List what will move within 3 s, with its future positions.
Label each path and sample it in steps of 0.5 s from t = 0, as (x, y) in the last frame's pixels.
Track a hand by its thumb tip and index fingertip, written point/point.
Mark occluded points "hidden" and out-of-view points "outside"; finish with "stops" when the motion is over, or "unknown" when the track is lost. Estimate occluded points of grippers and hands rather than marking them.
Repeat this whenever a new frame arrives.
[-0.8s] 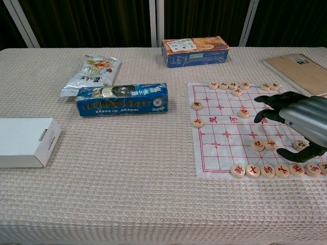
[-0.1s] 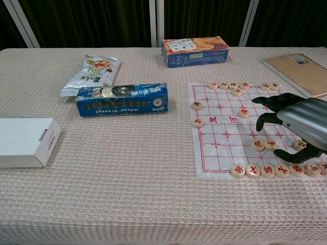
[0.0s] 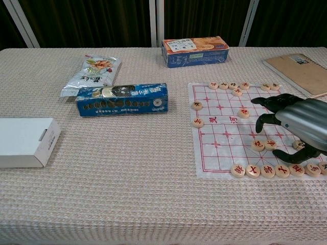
round wooden xiangqi piece with red character: (270, 144) (270, 144) (274, 140) (296, 139) (305, 140) stops
black robot hand: (273, 152)/(258, 132) (272, 151)/(262, 137) (275, 147)/(267, 135) (298, 146)/(290, 133) (307, 147)/(299, 135) (307, 148)/(299, 136) (310, 146)/(296, 128)

